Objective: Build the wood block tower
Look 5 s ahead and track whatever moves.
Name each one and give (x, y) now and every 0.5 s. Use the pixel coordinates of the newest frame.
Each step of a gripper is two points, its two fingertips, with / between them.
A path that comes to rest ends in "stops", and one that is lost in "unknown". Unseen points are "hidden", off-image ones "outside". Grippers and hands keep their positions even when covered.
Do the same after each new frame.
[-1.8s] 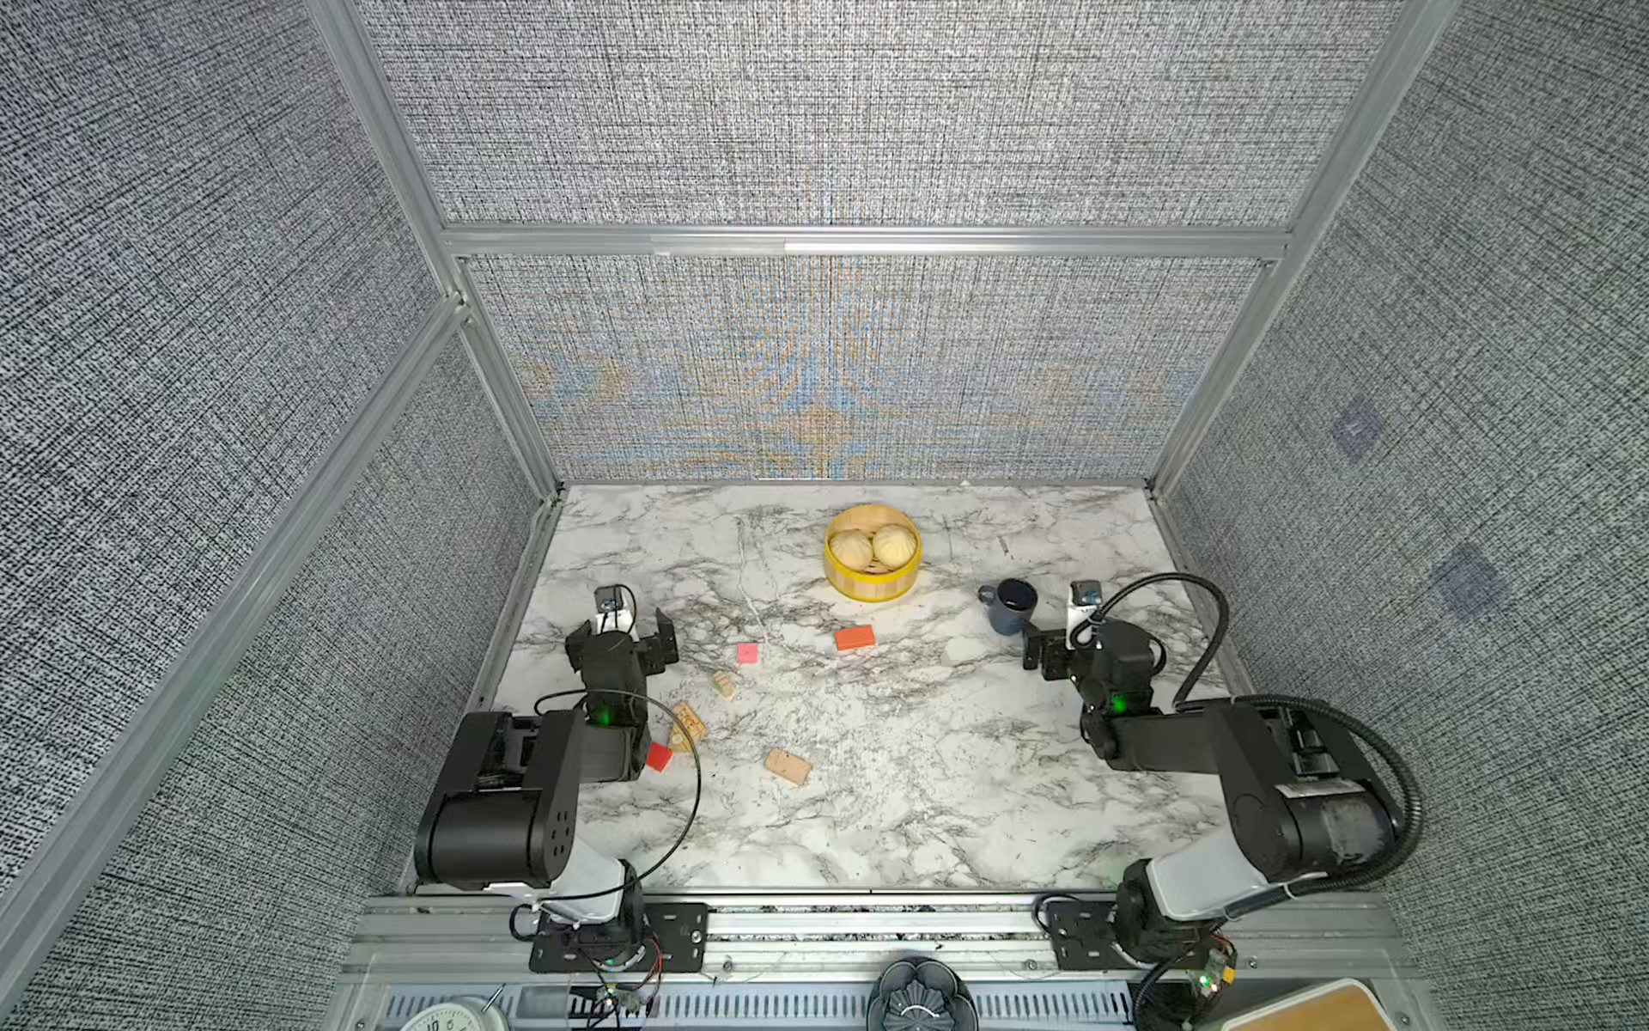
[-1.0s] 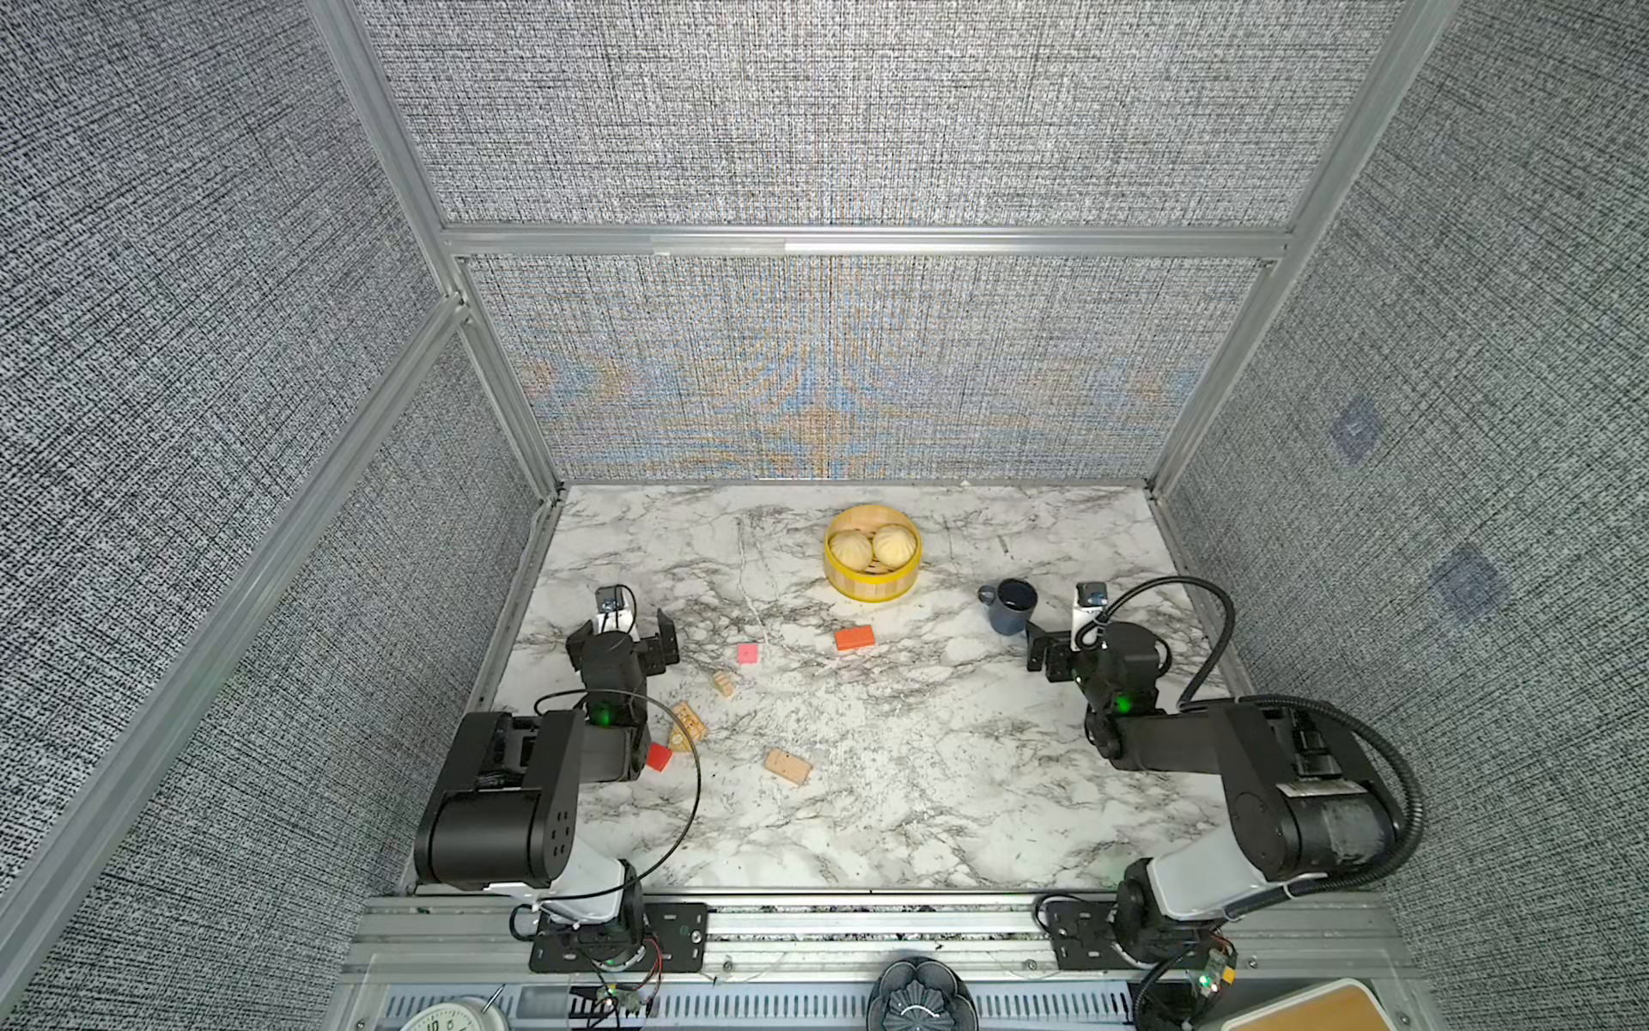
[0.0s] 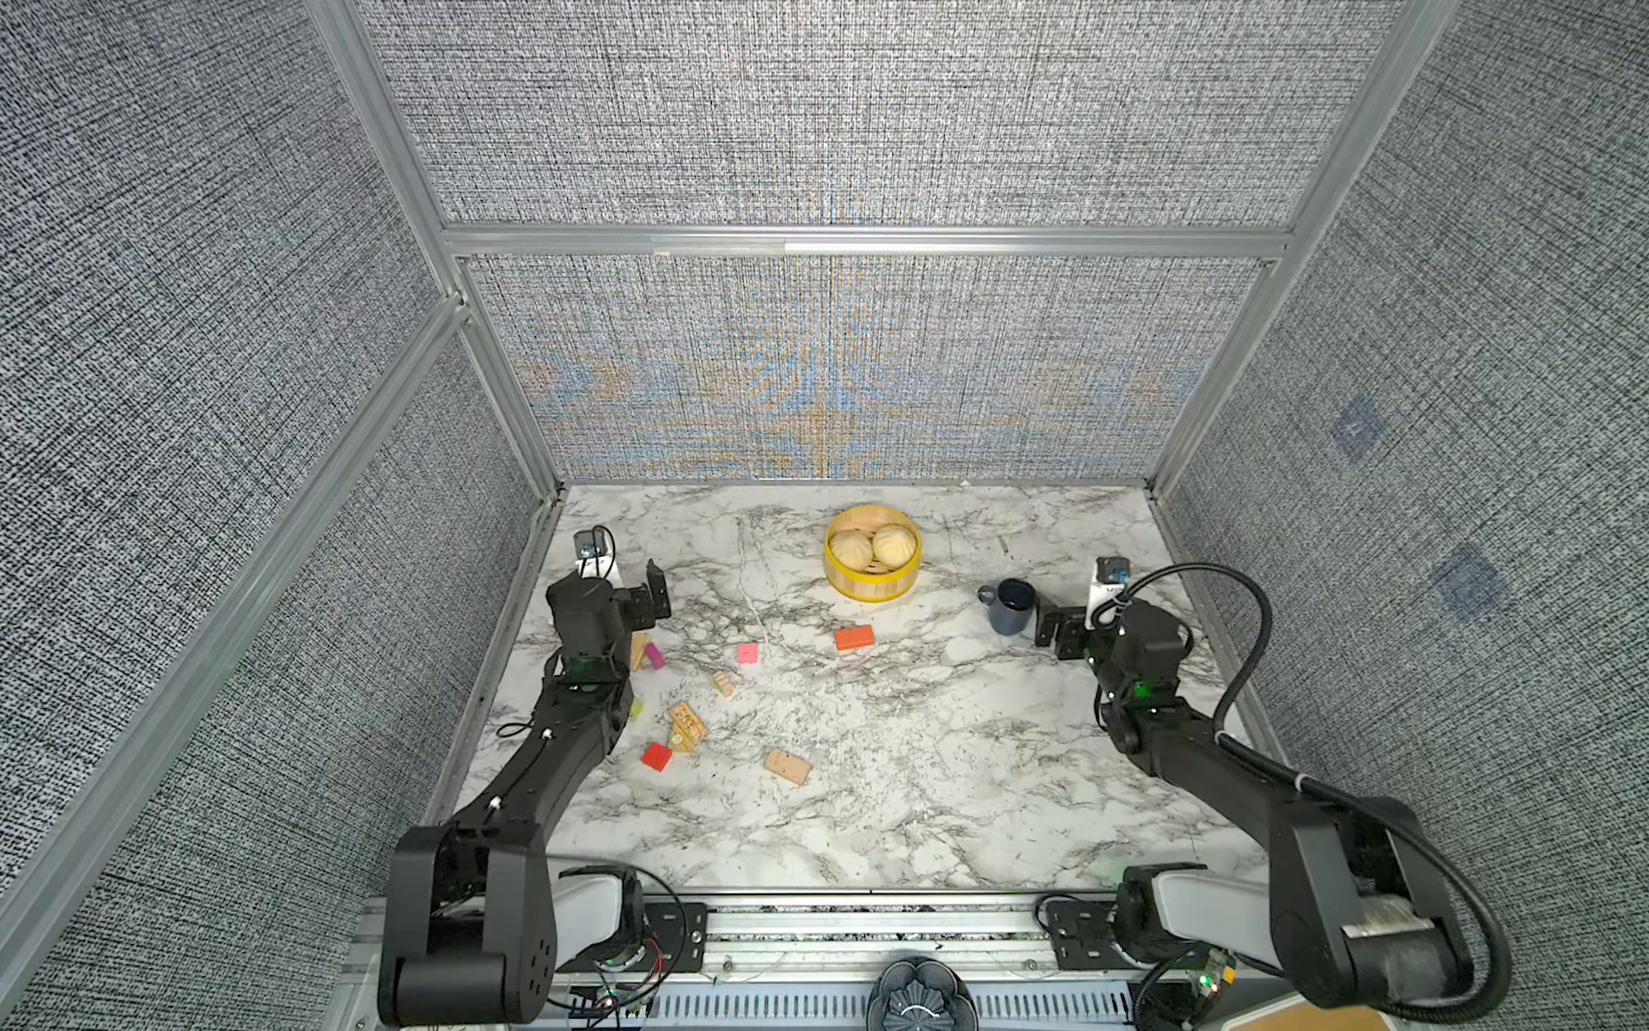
robot's left gripper: (580, 573)/(650, 563) (643, 579)/(714, 572) (715, 664)/(777, 669) (770, 717)/(828, 734) (769, 735)/(828, 753) (766, 753)/(820, 770) (774, 752)/(821, 768) (763, 762)/(811, 781) (769, 760)/(814, 778) (784, 747)/(822, 762) (834, 689)/(871, 703)
robot's right gripper: (1037, 594)/(1102, 592) (1000, 591)/(1065, 589) (990, 661)/(1053, 657) (967, 667)/(1023, 662) (962, 669)/(1017, 663) (958, 669)/(1012, 665) (955, 666)/(1009, 661) (954, 667)/(1007, 663) (954, 669)/(1007, 665) (952, 672)/(1005, 669) (970, 662)/(1027, 671)

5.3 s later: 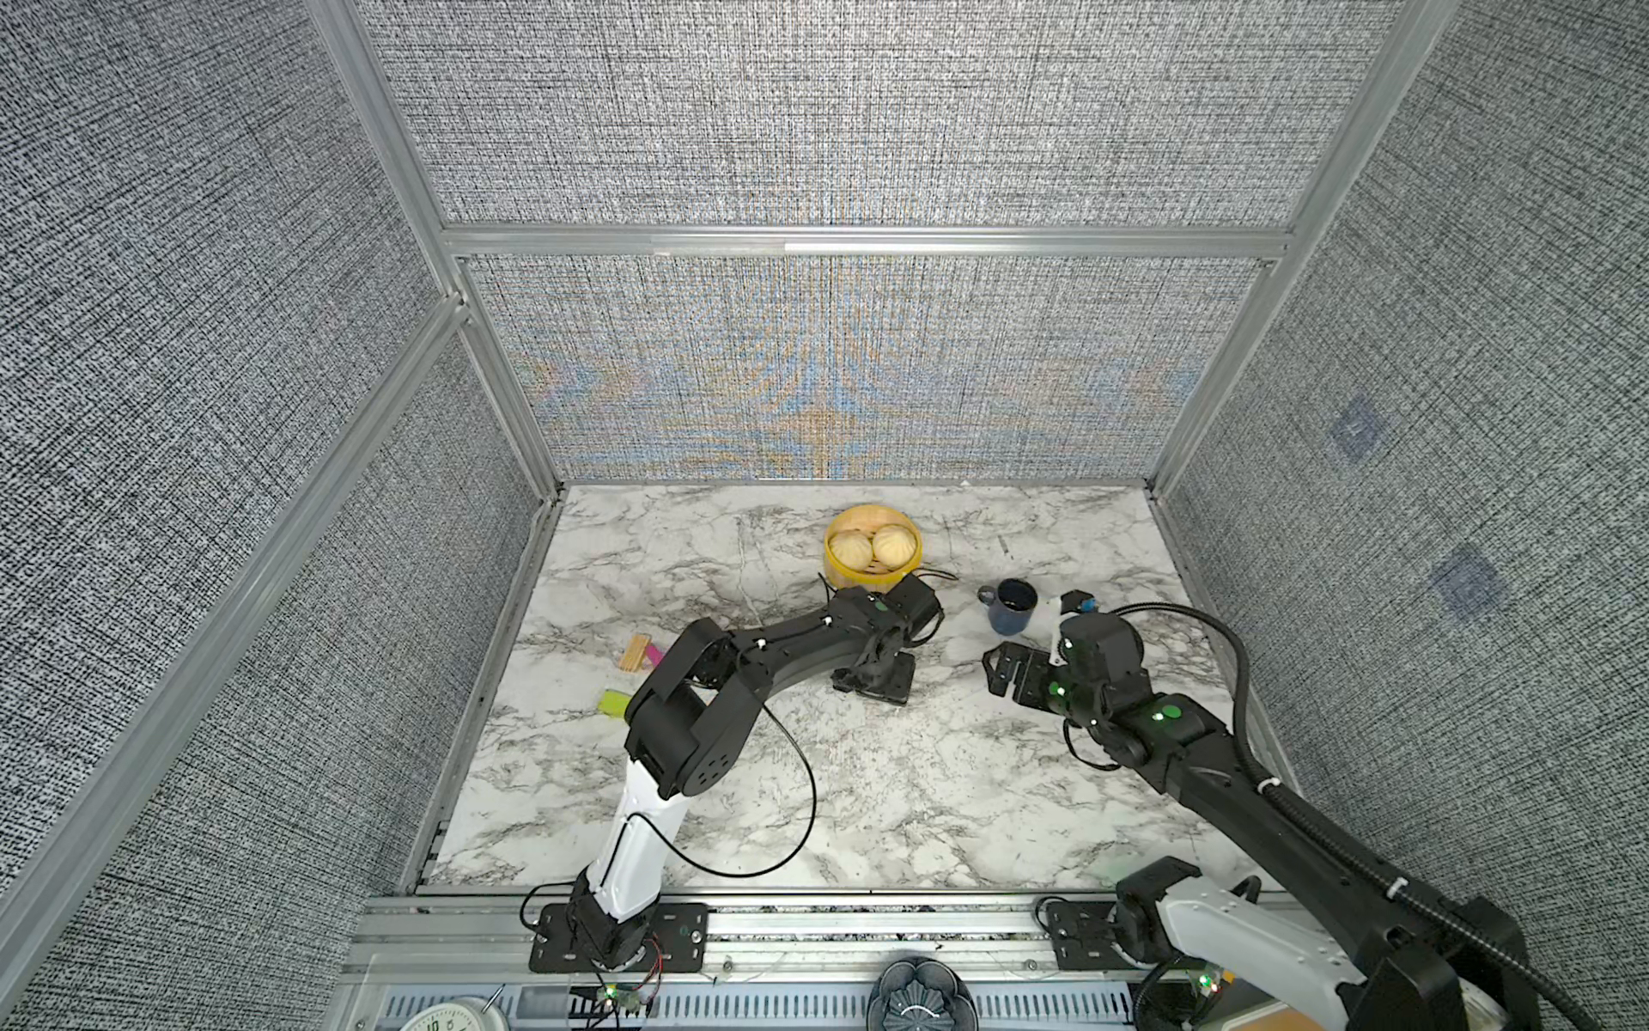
robot's left gripper: (858, 686)/(896, 695) (859, 686)/(908, 693) (831, 668)/(895, 678) (762, 666)/(823, 671) (721, 684)/(766, 680) (734, 655)/(772, 649) (734, 647)/(768, 641) (737, 654)/(768, 649) (746, 647)/(765, 645) (777, 662)/(797, 662) (829, 702)/(850, 705)
robot's right gripper: (985, 658)/(1044, 674) (992, 658)/(1051, 677) (986, 652)/(1045, 662) (960, 629)/(1021, 633) (897, 627)/(951, 624) (887, 643)/(939, 637) (884, 644)/(936, 638) (886, 643)/(938, 638) (891, 640)/(945, 636) (928, 646)/(984, 645) (956, 669)/(1012, 672)

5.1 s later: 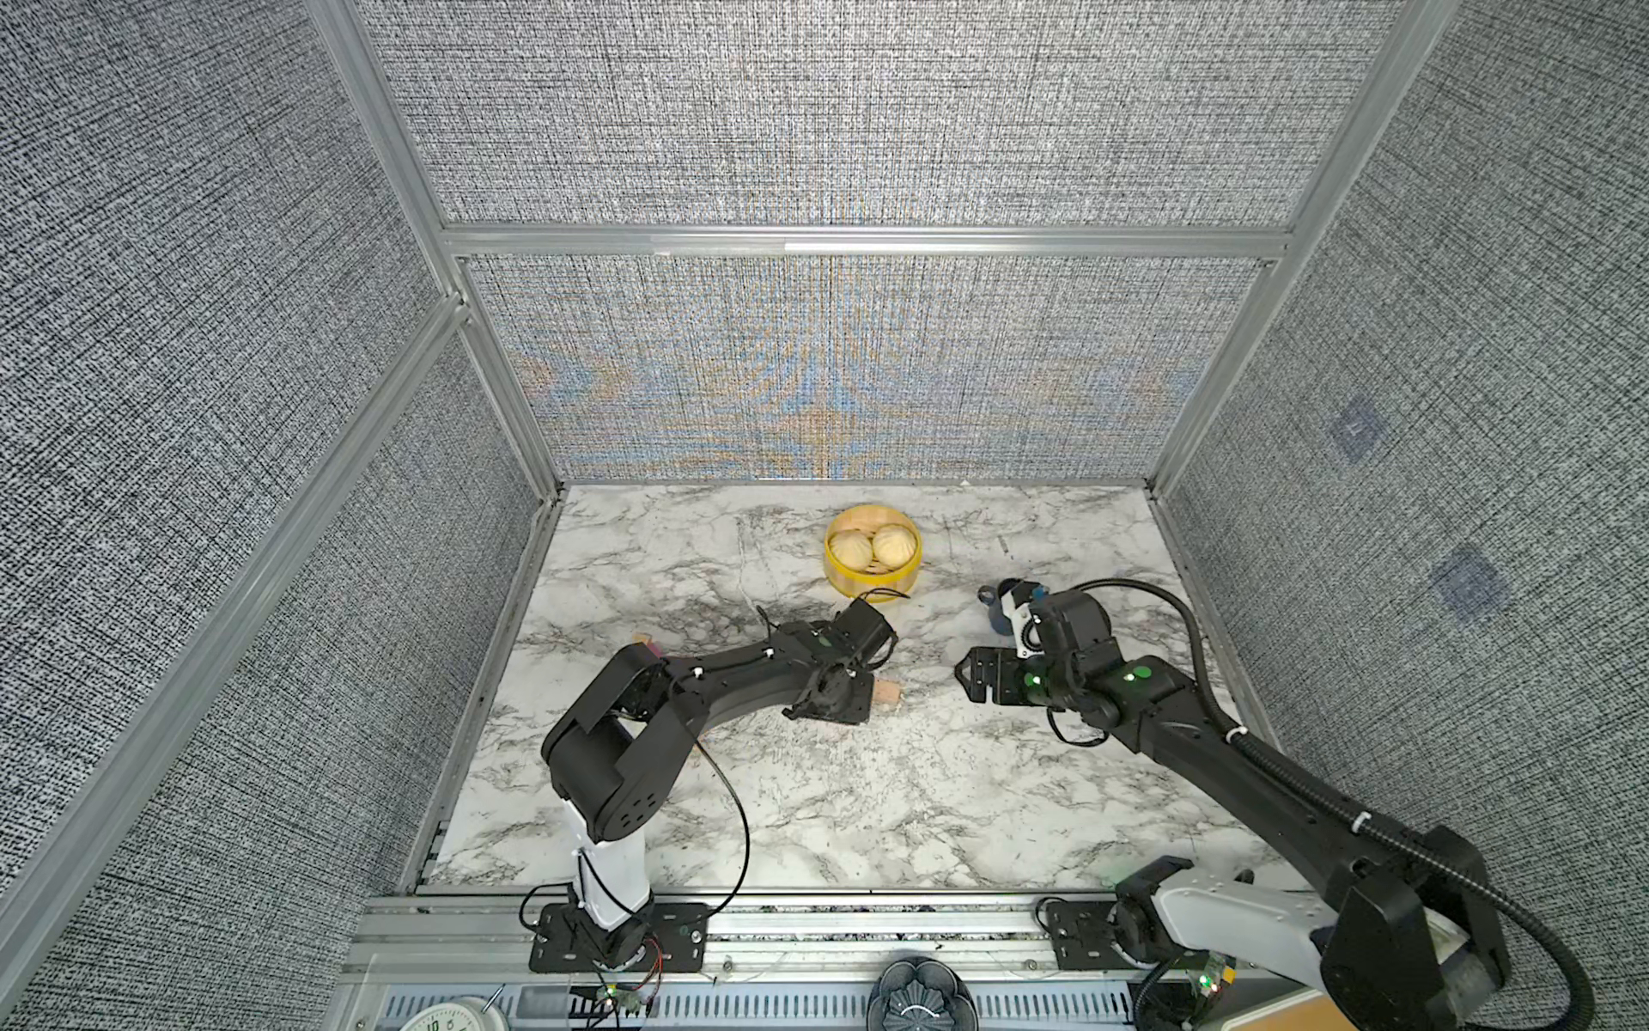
robot's left gripper: (834, 707)/(854, 710) (852, 707)/(872, 710) (857, 701)/(877, 705) (849, 695)/(893, 703) (802, 684)/(867, 695) (709, 706)/(779, 699) (642, 716)/(715, 694) (596, 737)/(673, 706) (587, 745)/(662, 712) (587, 746)/(663, 714) (611, 717)/(688, 692)
robot's right gripper: (956, 672)/(1012, 675) (950, 678)/(1004, 681) (946, 677)/(999, 680) (946, 678)/(999, 680) (942, 668)/(995, 670) (868, 656)/(907, 651) (770, 656)/(802, 646) (716, 664)/(747, 652) (704, 676)/(734, 661) (716, 687)/(729, 679) (735, 677)/(741, 674)

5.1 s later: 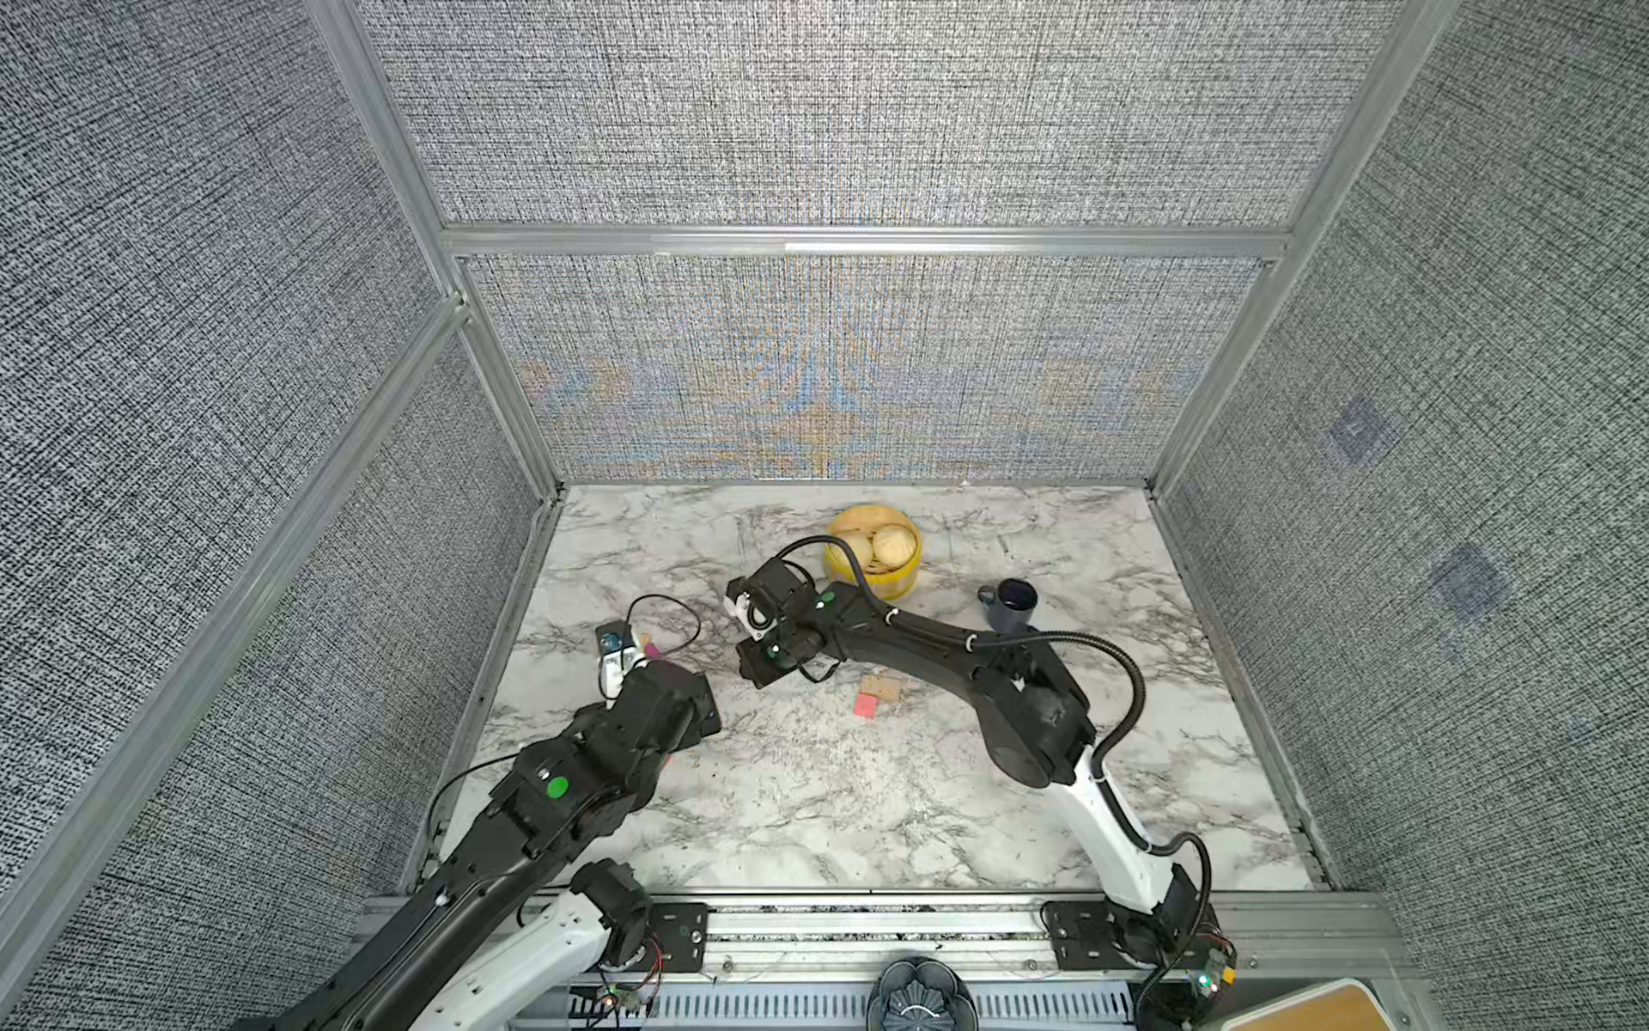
robot's left gripper: (625, 704)/(702, 681) (725, 632)/(794, 623) (770, 646)/(834, 640) (795, 650)/(855, 643) (794, 657)/(854, 651) (790, 664)/(850, 658) (798, 674)/(823, 672) (820, 683)/(822, 682) (839, 690)/(841, 690) (847, 696)/(850, 696) (856, 698)/(859, 698)
robot's right gripper: (745, 671)/(751, 668) (841, 673)/(848, 671) (906, 715)/(913, 715) (905, 726)/(911, 727) (890, 718)/(896, 719) (882, 714)/(903, 718) (894, 714)/(917, 717) (915, 722)/(916, 722) (913, 723)/(915, 723) (902, 720)/(903, 721) (901, 713)/(902, 713)

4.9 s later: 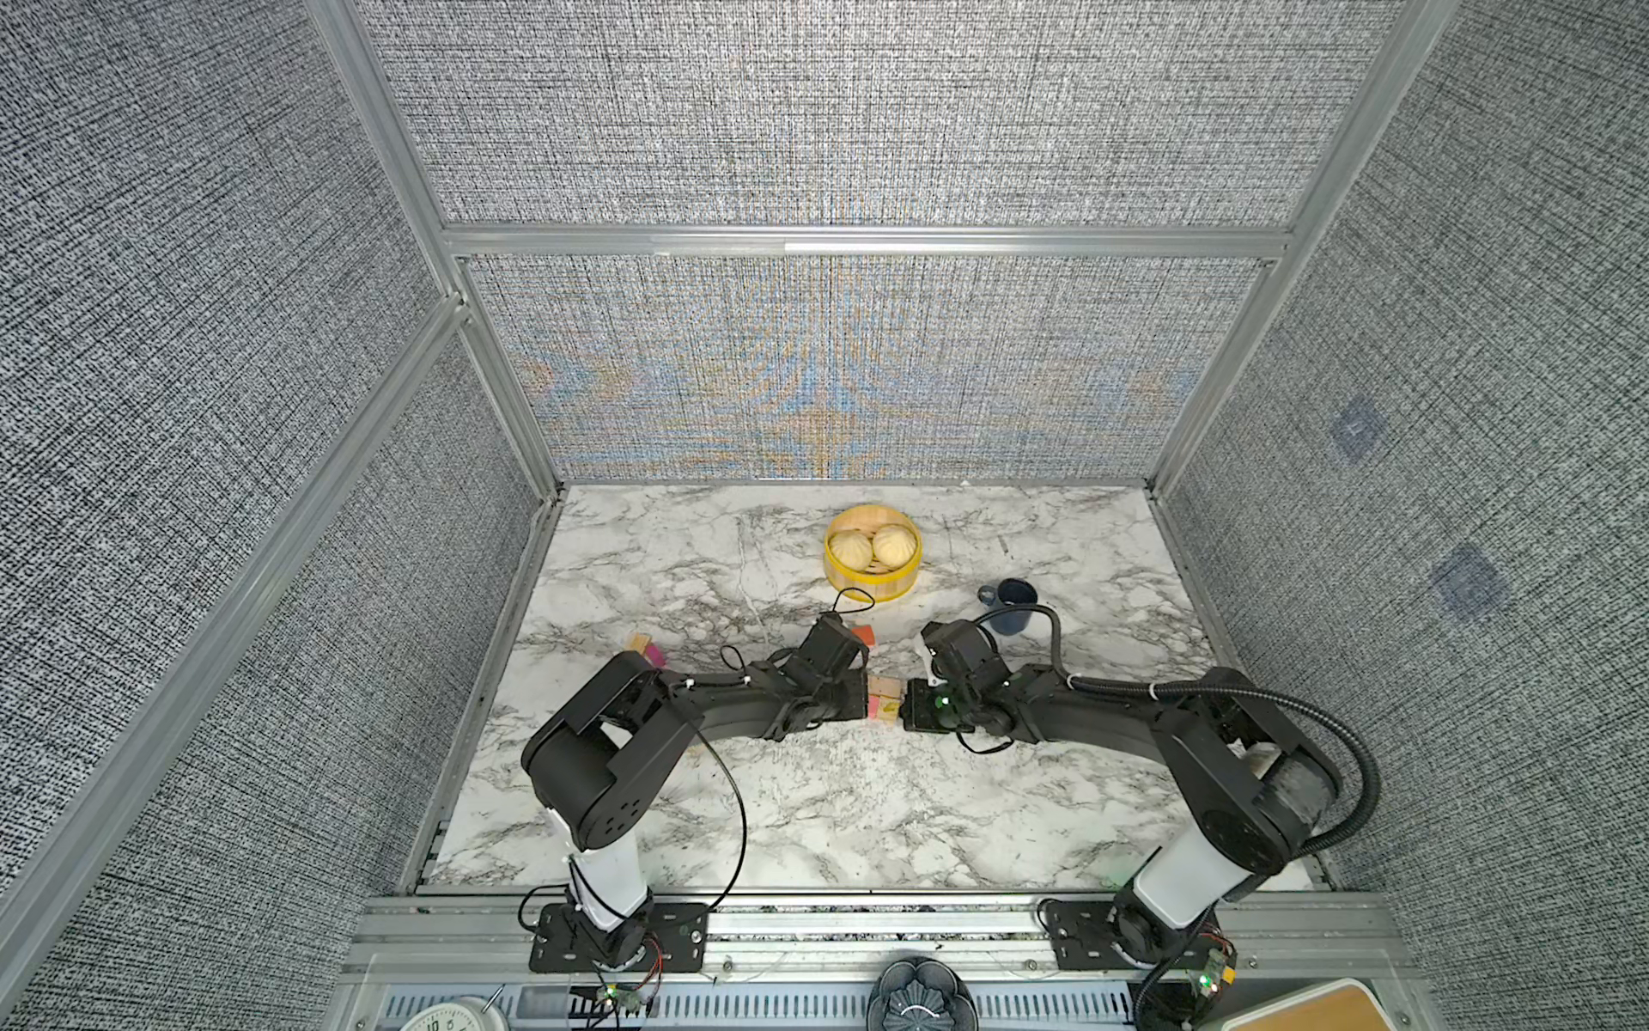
robot's left gripper: (856, 697)/(858, 697) (858, 698)/(859, 698) (828, 679)/(852, 677) (755, 674)/(820, 668) (694, 710)/(762, 698) (670, 739)/(738, 722) (666, 742)/(734, 724) (666, 743)/(733, 725) (666, 737)/(734, 720) (669, 730)/(737, 715) (677, 723)/(746, 710)
robot's right gripper: (900, 714)/(901, 714) (903, 710)/(904, 710) (903, 693)/(925, 694) (865, 648)/(918, 645) (827, 632)/(882, 624) (823, 637)/(875, 628) (824, 639)/(868, 631) (825, 646)/(871, 636) (834, 645)/(869, 637) (838, 649)/(869, 637) (840, 662)/(864, 640)

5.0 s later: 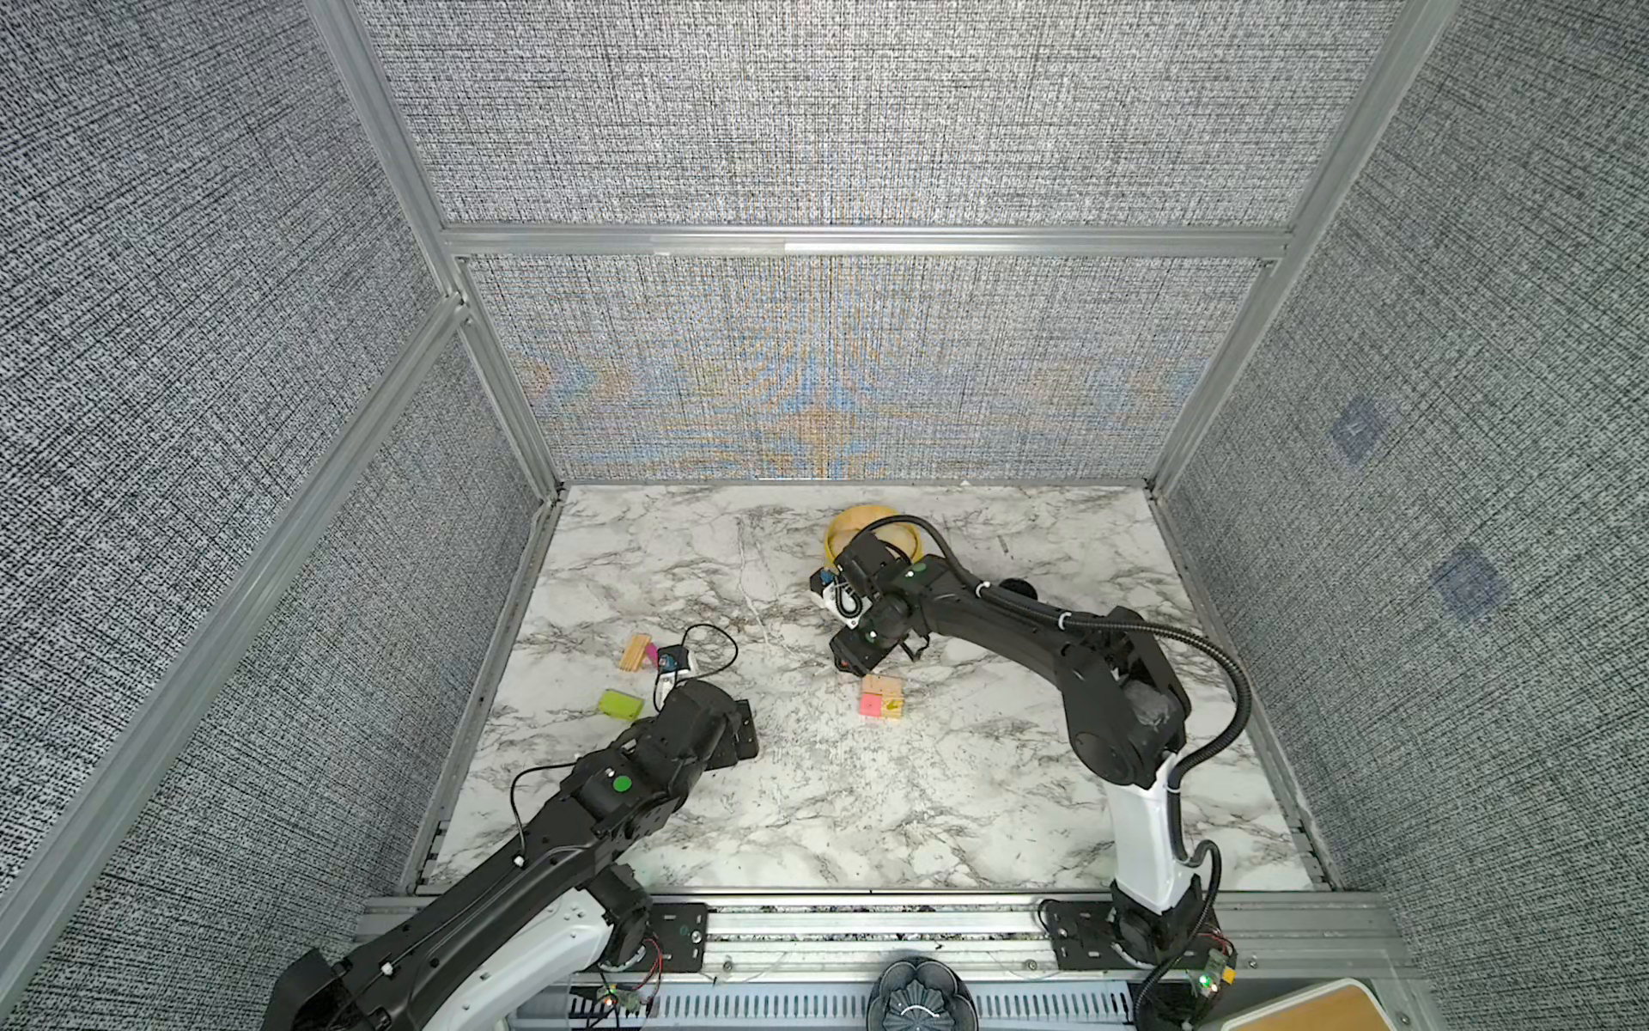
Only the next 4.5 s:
robot's right gripper: (841, 665)/(864, 642) (859, 701)/(874, 672) (860, 713)/(870, 678) (868, 712)/(876, 676) (870, 716)/(876, 678) (870, 713)/(876, 676) (869, 710)/(876, 672) (864, 708)/(874, 664) (836, 687)/(859, 648) (838, 649)/(874, 620)

